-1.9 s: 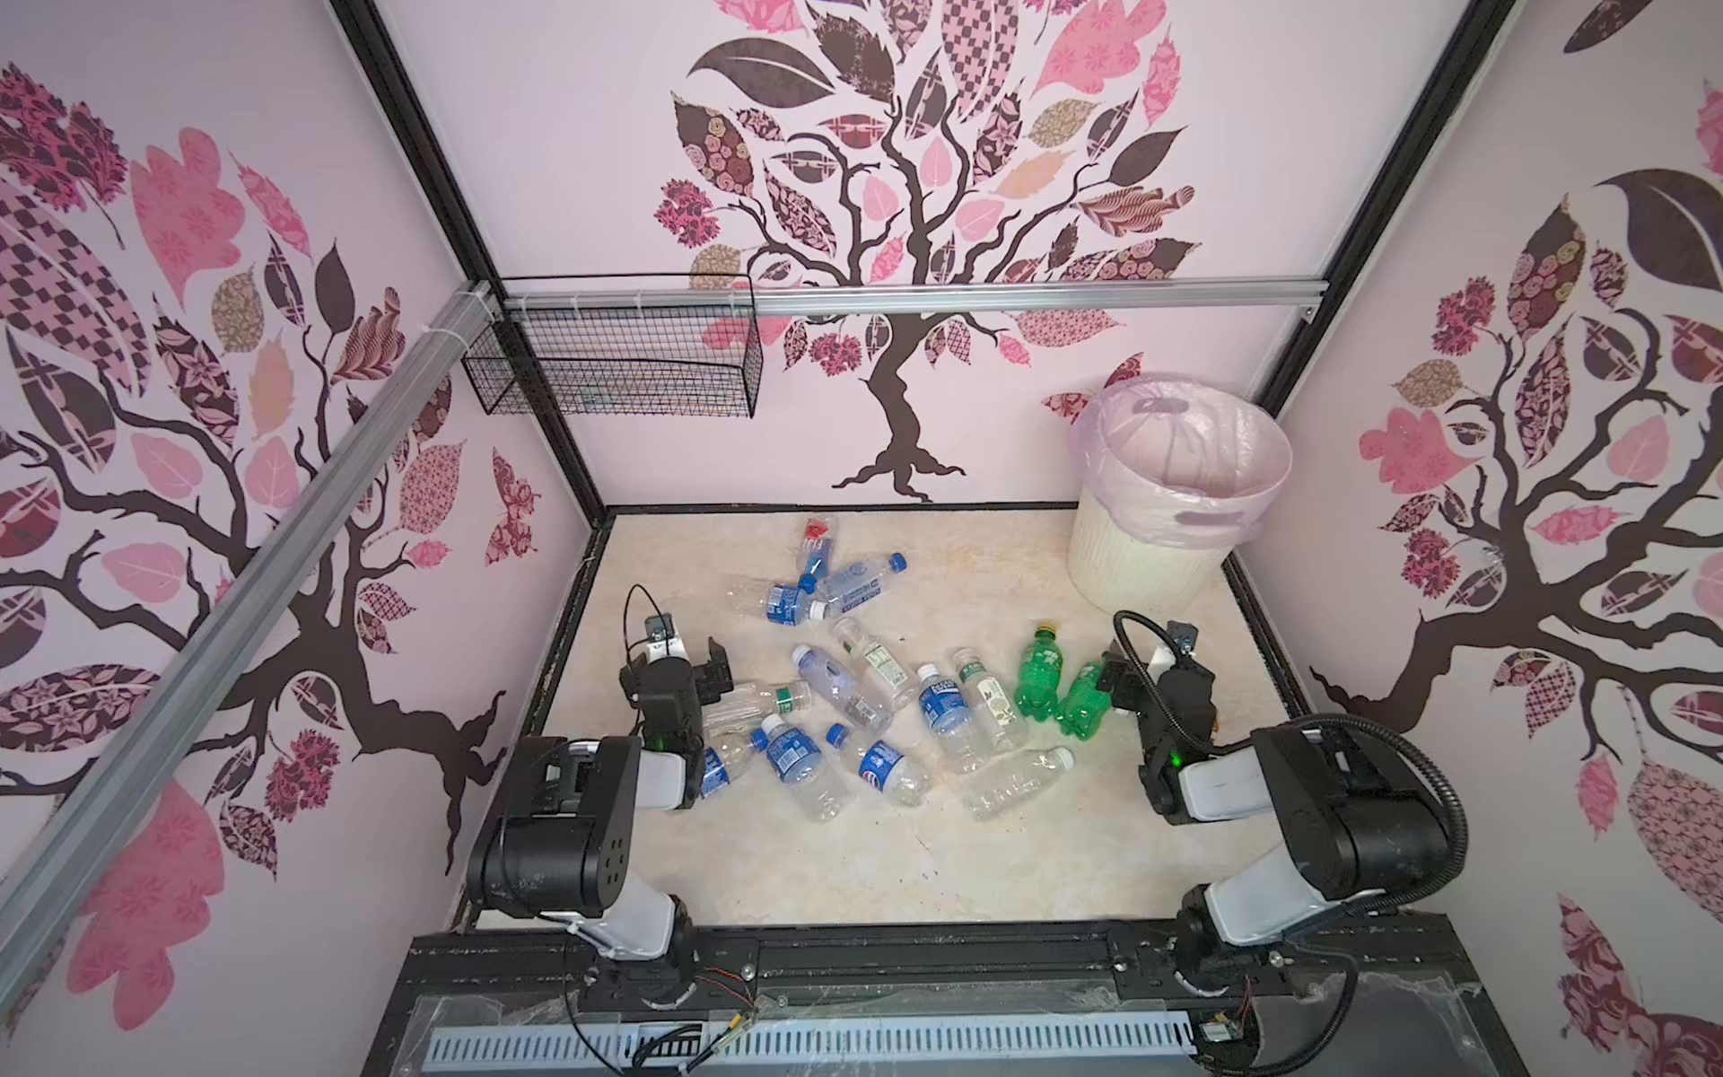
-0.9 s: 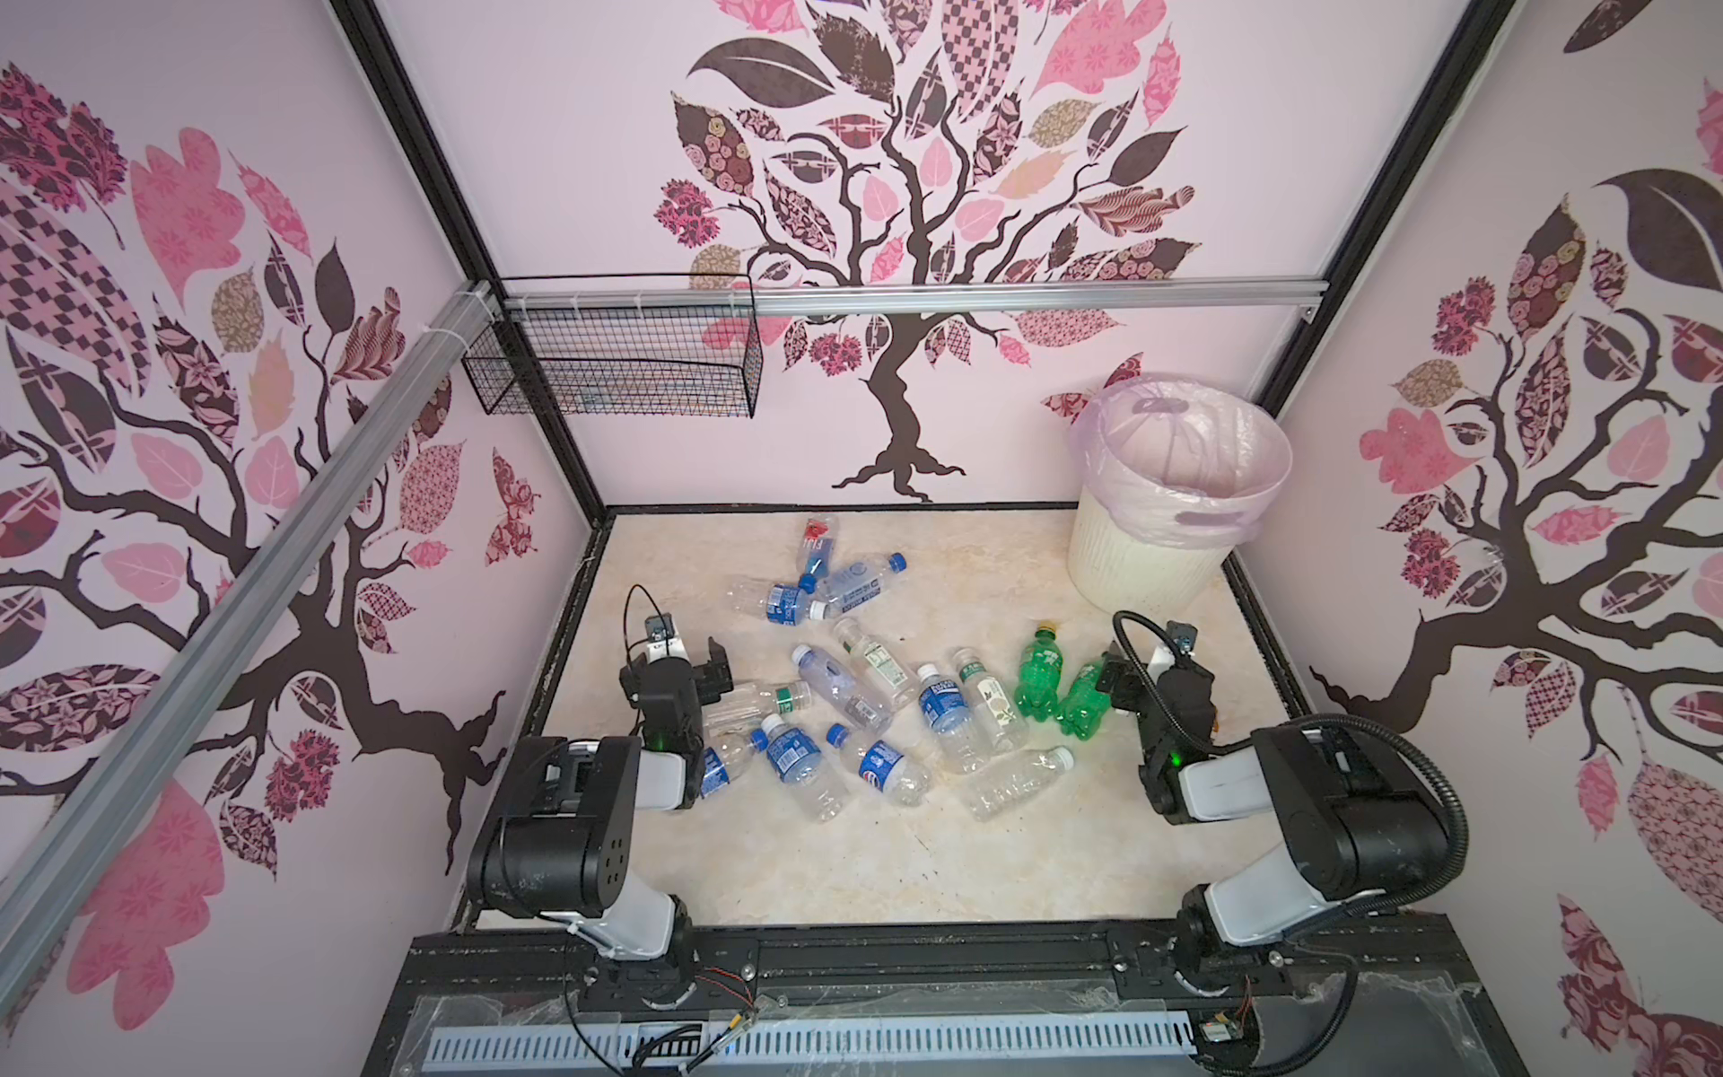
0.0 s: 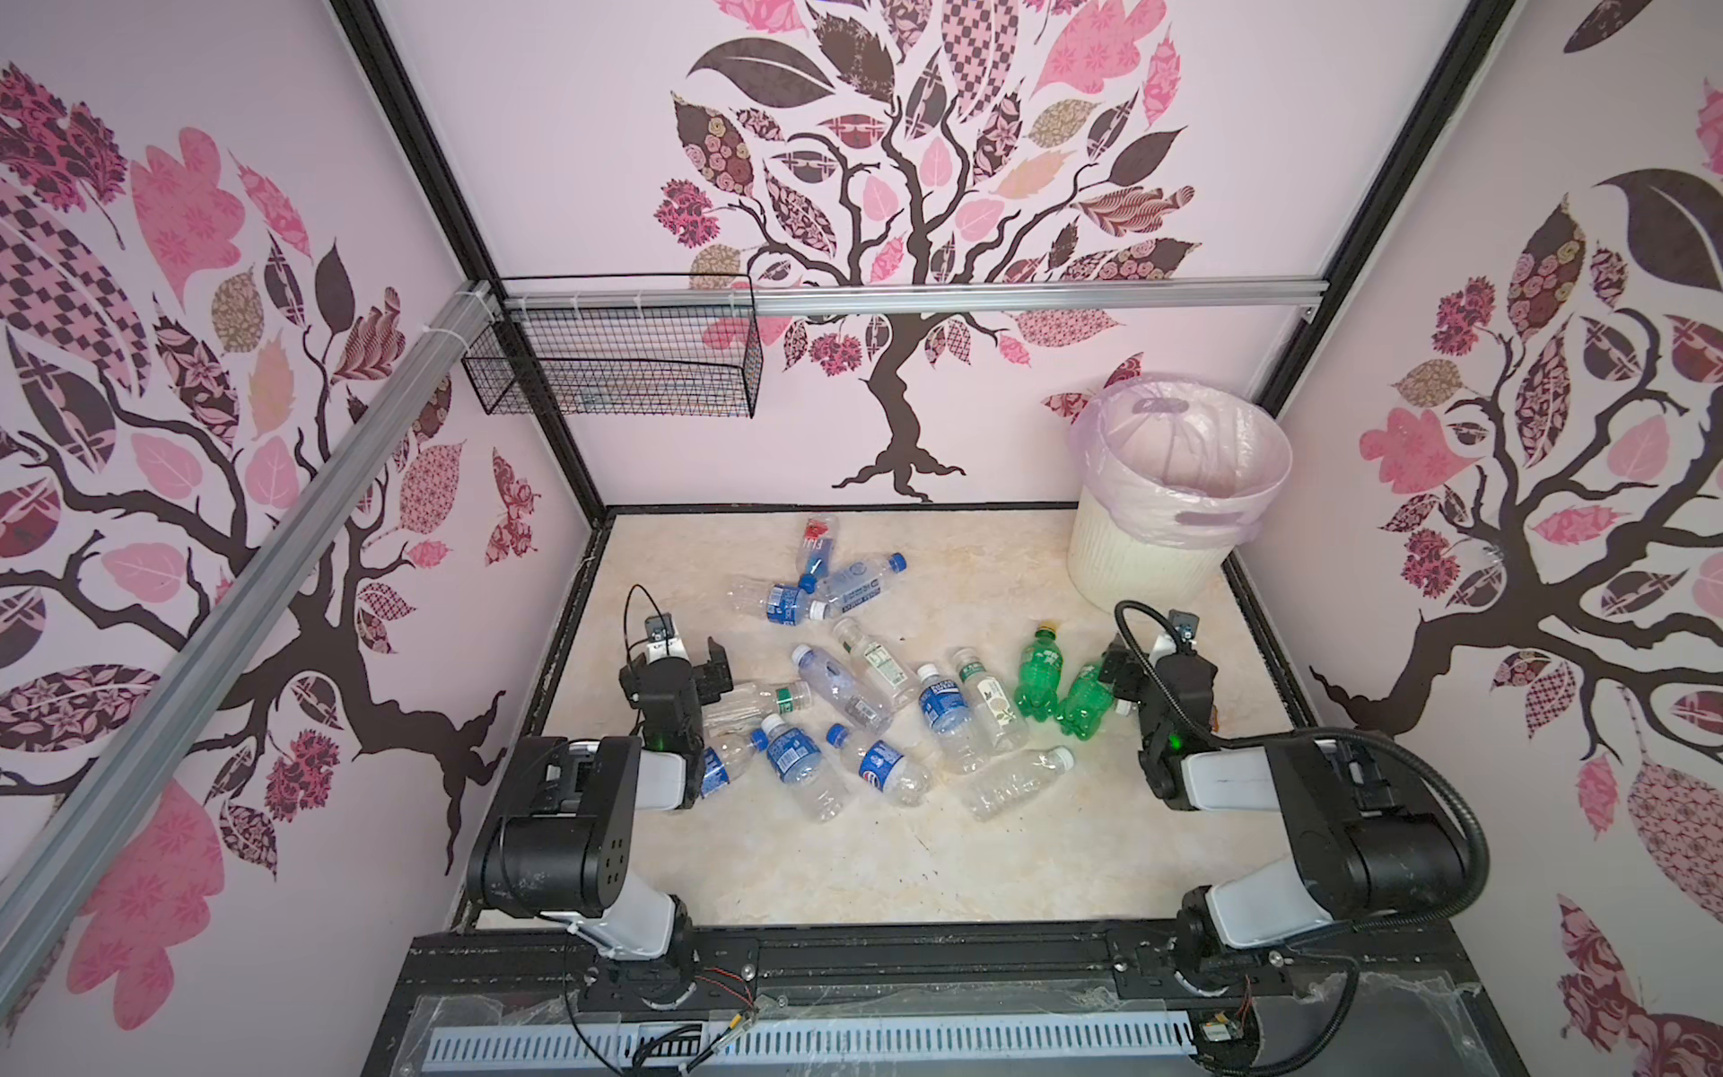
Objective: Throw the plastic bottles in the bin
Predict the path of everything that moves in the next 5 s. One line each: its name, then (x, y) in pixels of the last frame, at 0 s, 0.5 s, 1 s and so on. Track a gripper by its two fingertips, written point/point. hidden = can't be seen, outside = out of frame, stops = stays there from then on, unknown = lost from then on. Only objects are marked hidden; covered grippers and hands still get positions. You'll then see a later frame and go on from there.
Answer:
amber bottle with red label: hidden (1168, 716) (1168, 716) (1168, 716) (1168, 716) (1166, 716) (1170, 714) (1171, 717) (1173, 705) (1174, 629) (1163, 501)
robot's left gripper: (647, 656)/(710, 641) (666, 587)/(733, 568) (743, 595)/(810, 572) (862, 589)/(935, 592) (949, 572)/(1025, 578) (953, 566)/(1031, 571) (961, 583)/(1038, 590) (966, 590)/(1042, 598) (969, 578)/(1046, 586) (999, 544)/(1077, 565) (1011, 497)/(1091, 528)
robot's right gripper: (1116, 638)/(1182, 652) (1138, 601)/(1201, 630) (1128, 575)/(1186, 614) (1157, 630)/(1215, 678) (1157, 656)/(1207, 712) (1159, 695)/(1200, 757) (1161, 675)/(1198, 734) (1153, 690)/(1180, 734) (1153, 699)/(1178, 730) (1156, 616)/(1183, 645) (1128, 498)/(1160, 521)

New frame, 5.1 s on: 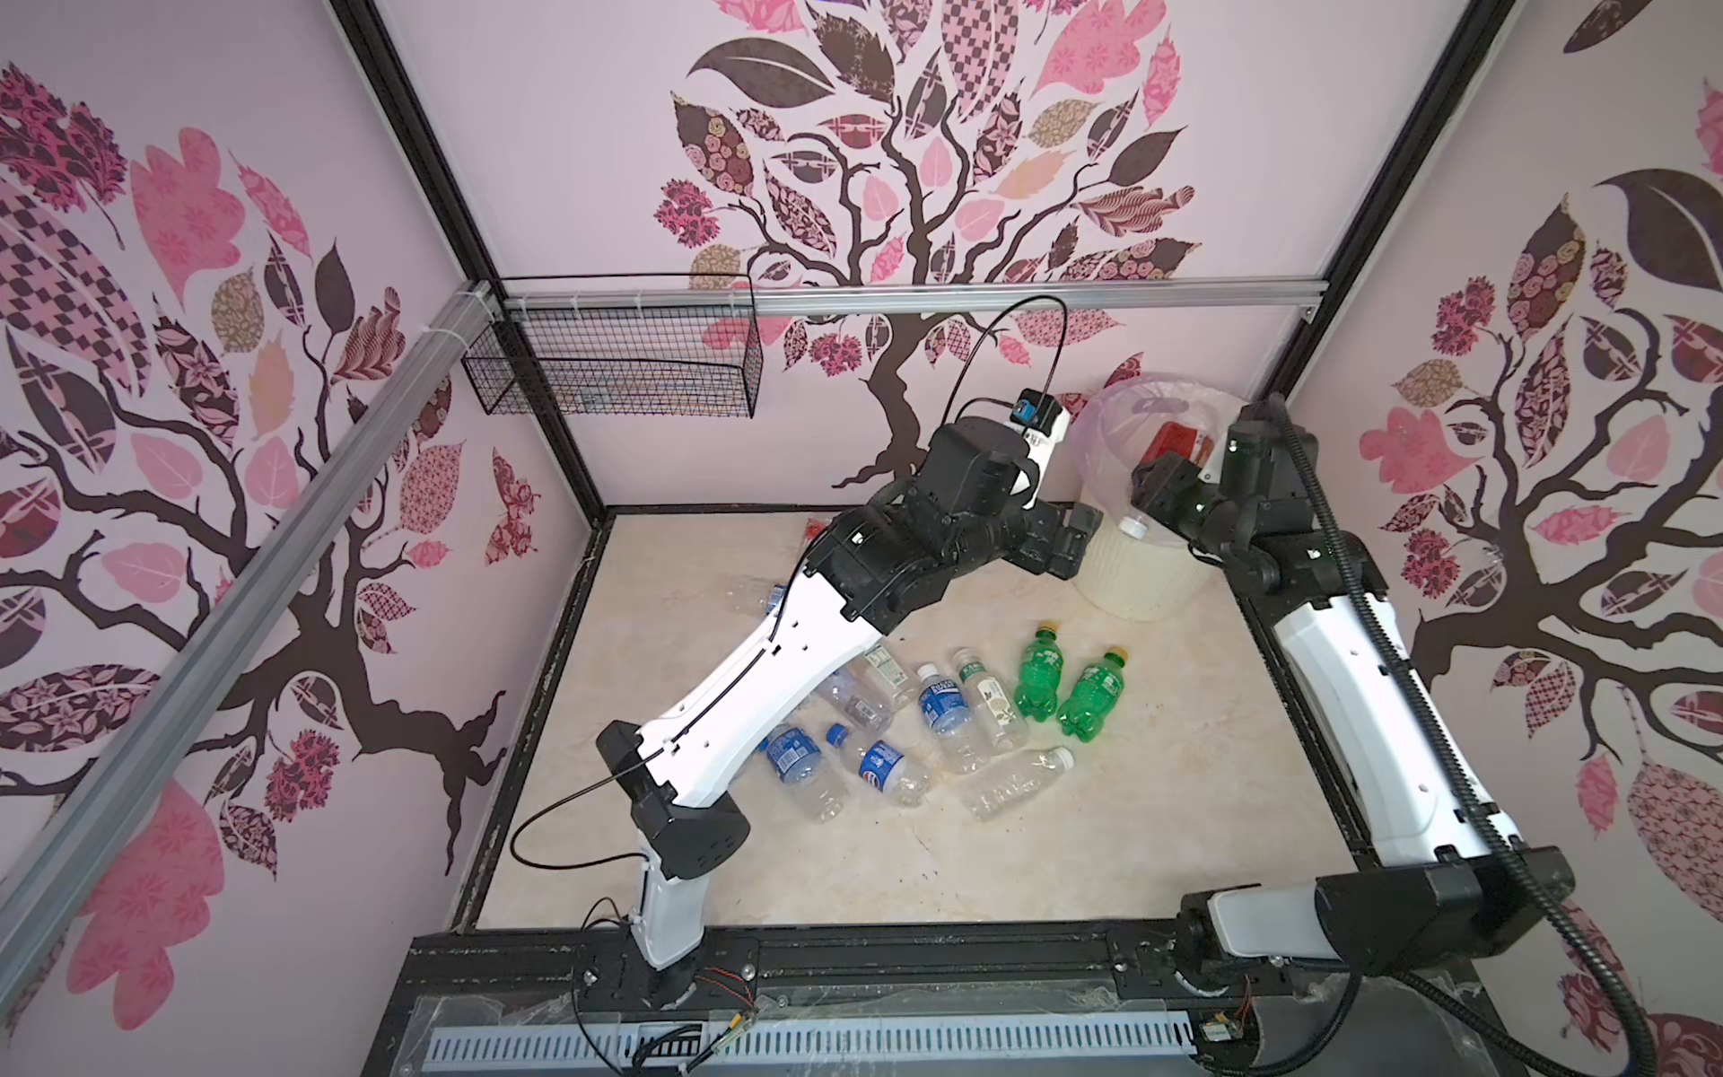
amber bottle with red label: (1160, 474) (1201, 351) hidden hidden hidden hidden hidden hidden hidden hidden hidden
robot's left gripper: (1015, 485)/(1095, 517) (1051, 414)/(1140, 446) (1055, 416)/(1143, 446) (1044, 434)/(1130, 462) (922, 494)/(997, 504) (731, 558)/(796, 528) (690, 596)/(743, 550) (712, 617)/(751, 567) (727, 609)/(759, 559) (734, 604)/(761, 552) (742, 619)/(763, 573)
robot's right gripper: (1135, 473)/(1168, 494) (1169, 339)/(1212, 350) (1189, 328)/(1238, 342) (1155, 366)/(1229, 390) (1125, 392)/(1192, 423) (966, 499)/(1034, 507) (909, 586)/(975, 578) (878, 599)/(942, 580) (877, 622)/(939, 601) stops

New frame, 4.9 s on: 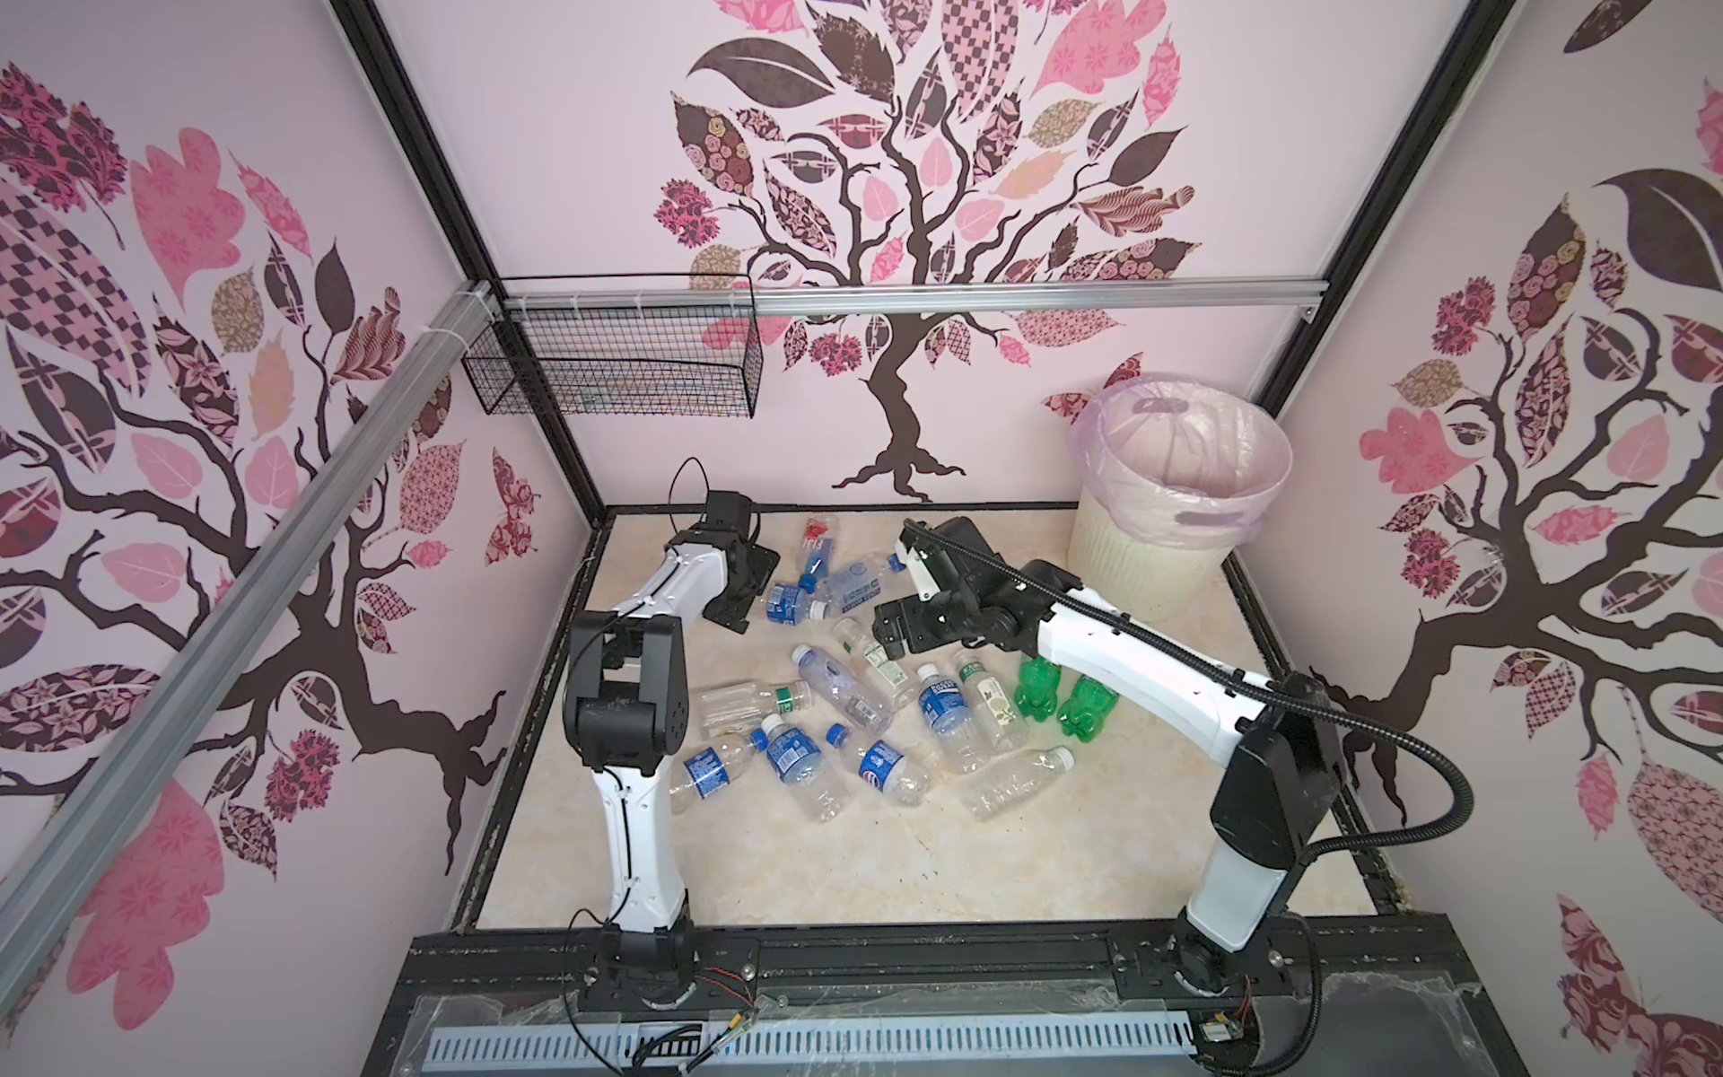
blue-label bottle with white cap: (773, 600) (764, 603) (758, 606) (781, 591) (827, 557) (868, 551) (906, 553) (934, 559) (932, 571) (936, 574) (949, 543)
robot's left gripper: (740, 617)/(763, 569) (739, 615)/(753, 584) (725, 613)/(736, 583) (751, 605)/(761, 574) (795, 560)/(803, 528) (855, 569)/(866, 537) (905, 554)/(919, 521) (904, 561)/(919, 529) (902, 566)/(917, 534) (906, 571)/(922, 539) (901, 549)/(924, 508)
robot's right gripper: (874, 632)/(935, 614) (865, 620)/(925, 607) (858, 615)/(919, 608) (878, 620)/(941, 620) (885, 549)/(952, 558) (921, 590)/(986, 599) (956, 571)/(1014, 587) (951, 580)/(994, 591) (951, 598)/(982, 606) (958, 613)/(973, 616) (960, 590)/(977, 590)

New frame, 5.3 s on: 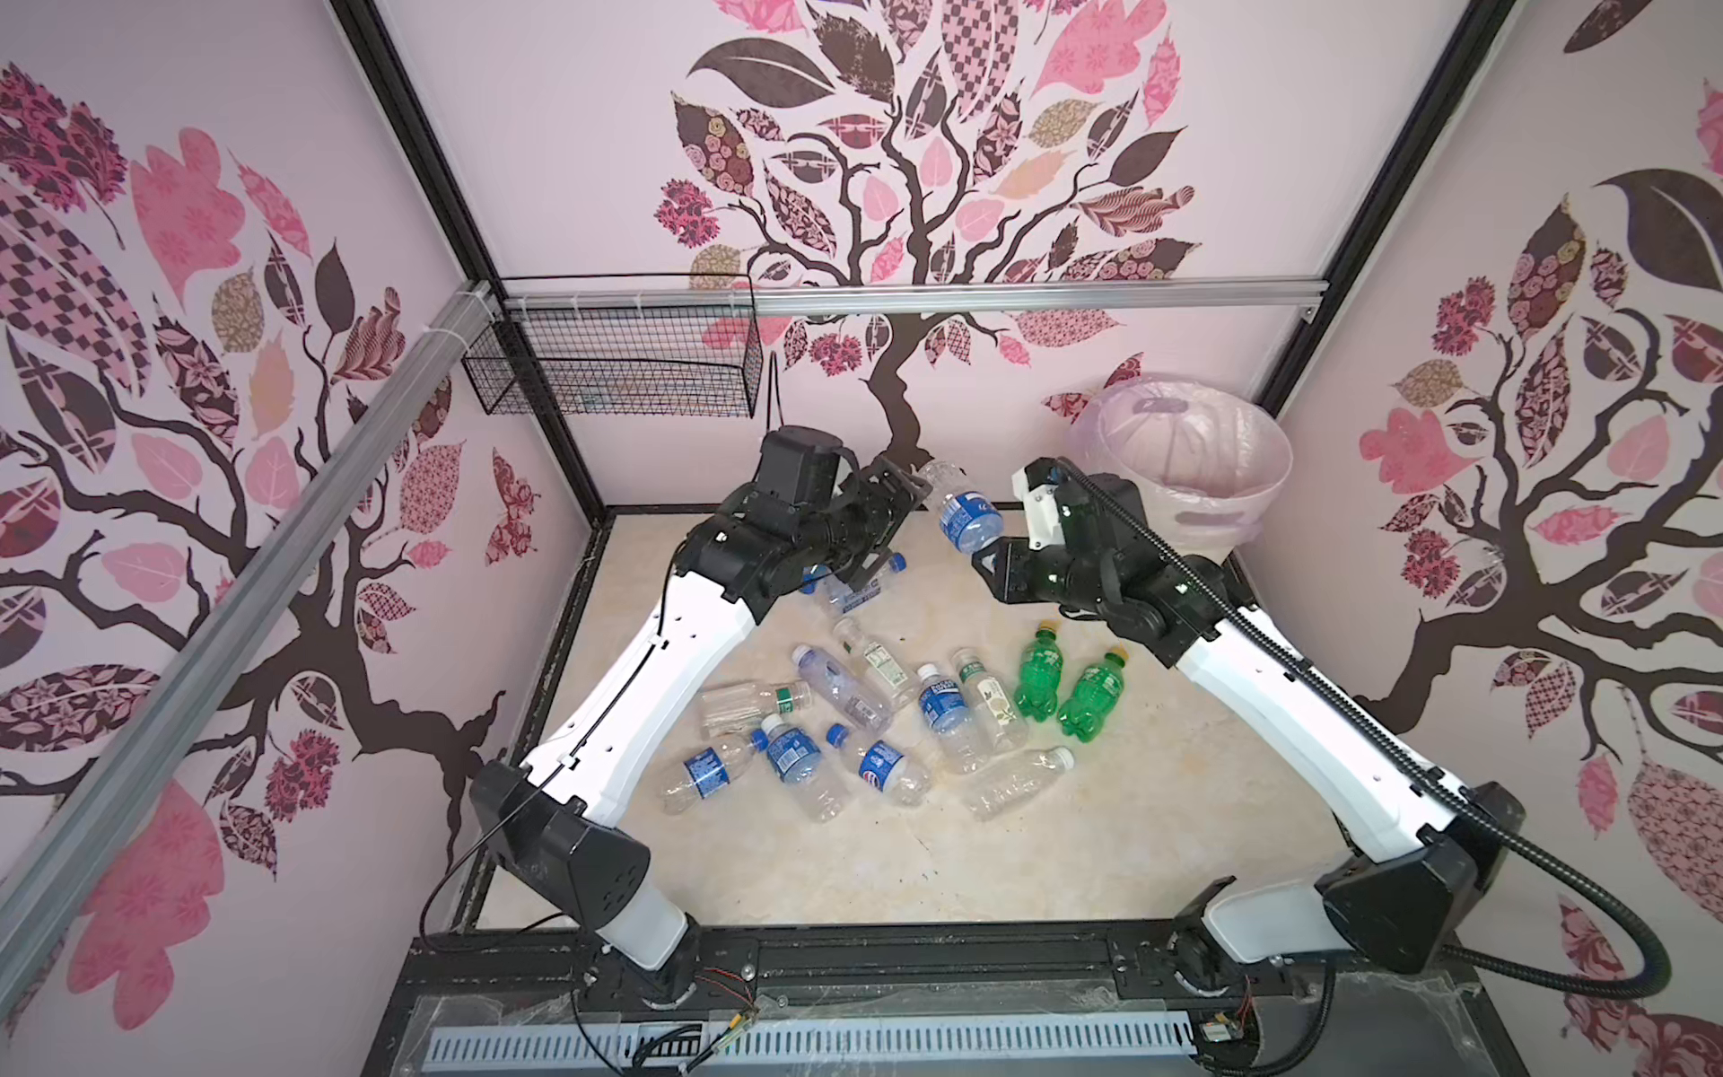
blue-label bottle with white cap: (961, 512) (1039, 409) (1109, 339) (1179, 269) hidden hidden hidden hidden hidden hidden hidden
white bin with pink liner: (1174, 495) (1174, 495) (1174, 495) (1174, 495) (1174, 495) (1174, 495) (1174, 495) (1181, 503) (1176, 512) (1110, 507) (1072, 503)
robot's left gripper: (889, 549)/(929, 488) (941, 454)/(1007, 420) (1013, 462)/(1091, 461) (1017, 439)/(1098, 442) (1003, 438)/(1084, 439) (995, 453)/(1074, 451) (985, 465)/(1062, 461) (949, 468)/(1023, 459) (943, 466)/(1016, 455) (934, 468)/(1008, 456) (896, 484)/(970, 466)
robot's right gripper: (973, 561)/(993, 560) (1035, 458)/(1057, 460) (1102, 396)/(1127, 399) (1159, 343)/(1188, 345) (1147, 377)/(1207, 388) (1128, 394)/(1204, 408) (1099, 423)/(1153, 431) (1095, 443)/(1110, 444) (1098, 441)/(1101, 441) (1019, 451)/(1021, 451) (974, 462)/(1008, 463)

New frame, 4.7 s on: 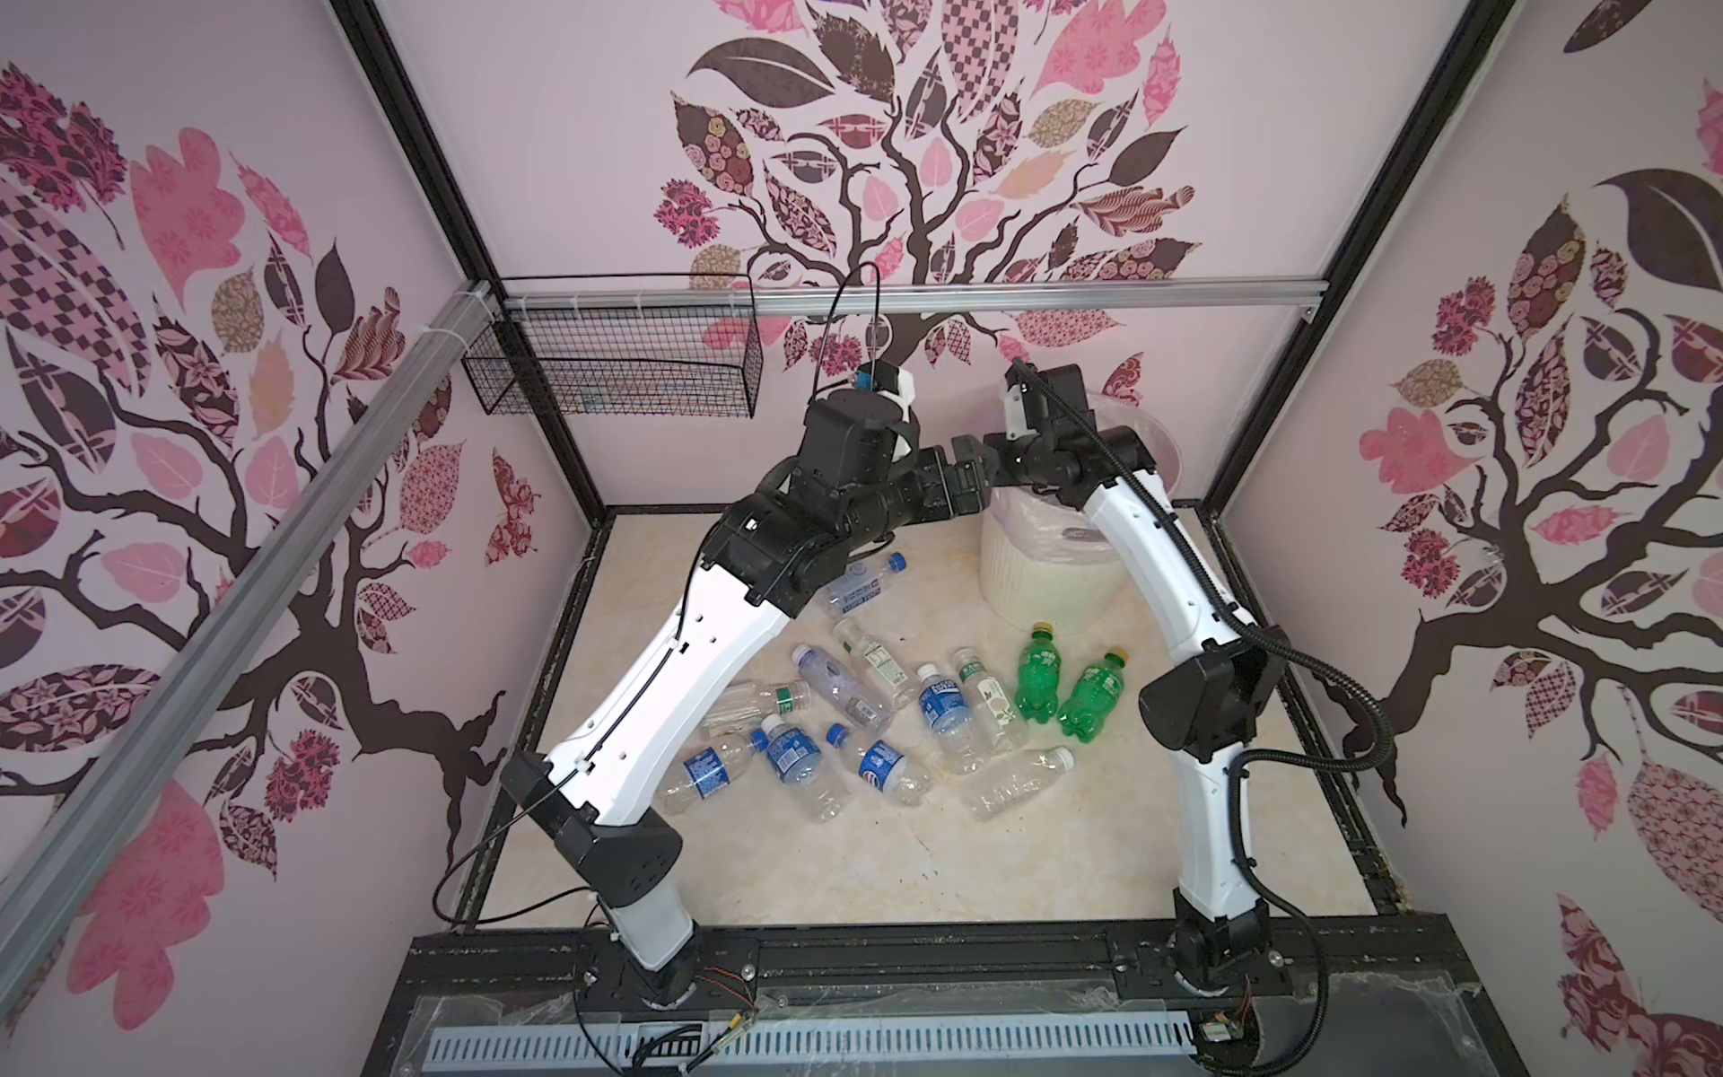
blue-label bottle with blue cap: (711, 770) (711, 770) (711, 770) (711, 770) (711, 770) (711, 770) (711, 770) (711, 770) (713, 768) (712, 742) (715, 710)
robot's left gripper: (919, 472)/(994, 457) (886, 494)/(960, 476) (807, 528)/(877, 500) (697, 622)/(753, 570) (689, 727)/(720, 656) (696, 816)/(699, 740) (691, 818)/(684, 751) (694, 805)/(687, 749) (692, 804)/(688, 763) (688, 795)/(687, 755) (687, 730)/(691, 691)
robot's right gripper: (991, 457)/(994, 457) (963, 461)/(1022, 464) (982, 424)/(1048, 431) (864, 532)/(935, 510) (839, 633)/(903, 598) (855, 637)/(921, 602) (853, 643)/(917, 608) (853, 649)/(917, 614) (851, 650)/(915, 614) (855, 648)/(920, 615) (886, 615)/(955, 594)

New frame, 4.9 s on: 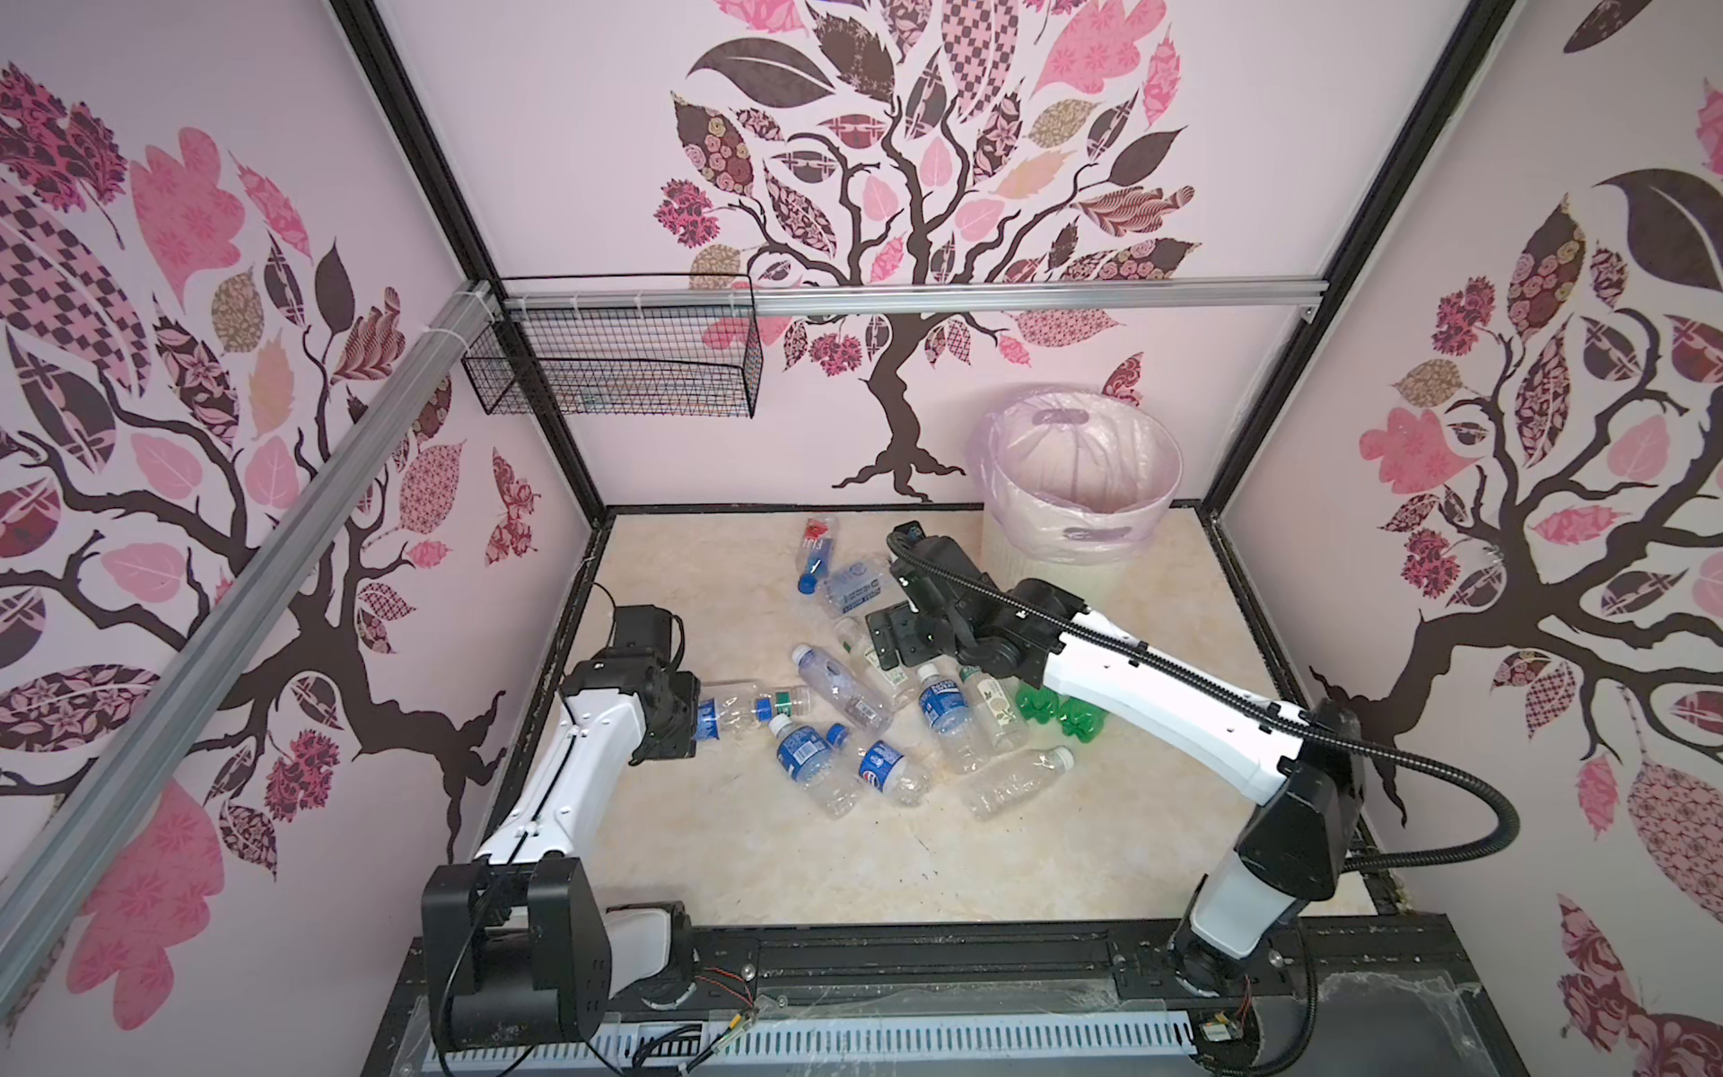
blue-label bottle with blue cap: (711, 716) (732, 683) (763, 639) (837, 547) (867, 524) (896, 501) (896, 499) (898, 500) (914, 485) (969, 417) (1055, 317)
robot's left gripper: (685, 747)/(689, 708) (708, 700)/(717, 664) (723, 656)/(734, 621) (801, 542)/(820, 512) (847, 506)/(866, 478) (870, 499)/(889, 472) (877, 500)/(898, 470) (874, 504)/(900, 467) (866, 516)/(904, 459) (866, 477)/(908, 419) (964, 433)/(1031, 413)
robot's right gripper: (875, 628)/(942, 602) (905, 589)/(976, 575) (896, 594)/(965, 581) (910, 556)/(973, 555) (900, 554)/(959, 553) (899, 530)/(941, 528) (903, 523)/(933, 523) (900, 527)/(928, 528) (911, 533)/(938, 533) (967, 445)/(999, 449) (1041, 359)/(1080, 365)

